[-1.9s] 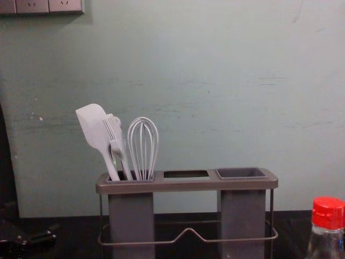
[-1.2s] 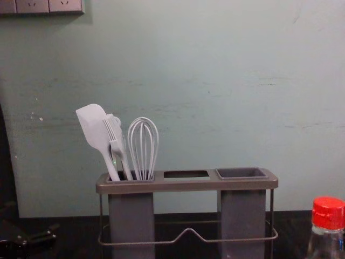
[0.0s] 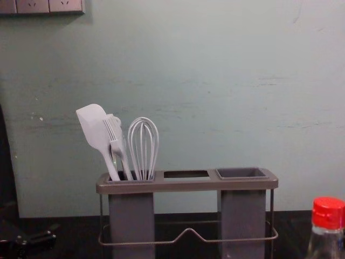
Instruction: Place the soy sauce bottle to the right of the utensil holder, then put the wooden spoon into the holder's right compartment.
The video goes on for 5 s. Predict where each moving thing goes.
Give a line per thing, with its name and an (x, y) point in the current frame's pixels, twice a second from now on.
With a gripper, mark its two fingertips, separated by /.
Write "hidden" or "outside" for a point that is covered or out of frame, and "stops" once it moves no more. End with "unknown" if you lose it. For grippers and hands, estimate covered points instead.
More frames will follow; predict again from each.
soy sauce bottle with red cap: (327, 232) (327, 232) (327, 232) (327, 232) (327, 232) (327, 232) (329, 229) (331, 216) (332, 205) (326, 206) (312, 208)
right gripper: outside outside outside outside (296, 224)/(334, 199) (293, 221)/(324, 204) (309, 211)/(332, 203) (319, 174)/(341, 169) (326, 148)/(344, 145) (319, 153)/(340, 149) (303, 160)/(325, 157)

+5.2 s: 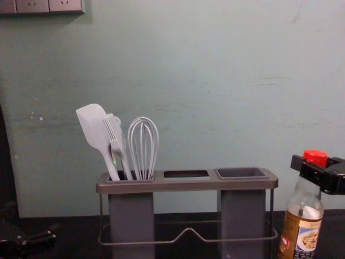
soy sauce bottle with red cap: (304, 209) (299, 211) (294, 213) (289, 214) stops
right gripper: (295, 162)/(318, 160) (289, 166)/(311, 163) (283, 169)/(305, 167) (280, 162)/(309, 158) (285, 147)/(324, 138) (279, 165)/(320, 149) (241, 249)/(281, 217) (232, 256)/(275, 228) outside outside outside

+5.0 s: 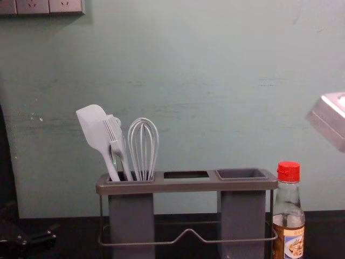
wooden spoon: hidden hidden hidden hidden hidden hidden hidden hidden (270, 220) (305, 169) (317, 152)
right gripper: outside outside outside outside outside outside outside outside (244, 219)/(287, 205) (265, 147)/(317, 130) (276, 126)/(332, 108)

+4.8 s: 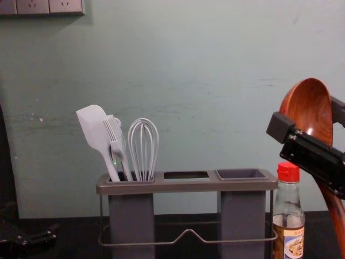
wooden spoon: (316, 152) (318, 153) (314, 147) (299, 110) (268, 70) (254, 80) (239, 91) (237, 109) (237, 129) (238, 148) (231, 162)
right gripper: (276, 126)/(332, 107) (277, 126)/(333, 108) (274, 115)/(329, 99) (262, 58)/(312, 50) (237, 22)/(281, 19) (224, 35)/(265, 31) (211, 48)/(250, 42) (210, 70)/(247, 63) (212, 93)/(249, 86) (213, 117)/(250, 110) (216, 97)/(256, 89)

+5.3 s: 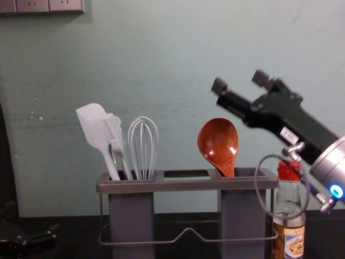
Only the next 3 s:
right gripper: (217, 85)/(259, 77) (282, 60)/(328, 54) (306, 109)/(335, 105) (330, 158)/(341, 156) (344, 188)/(344, 186) stops

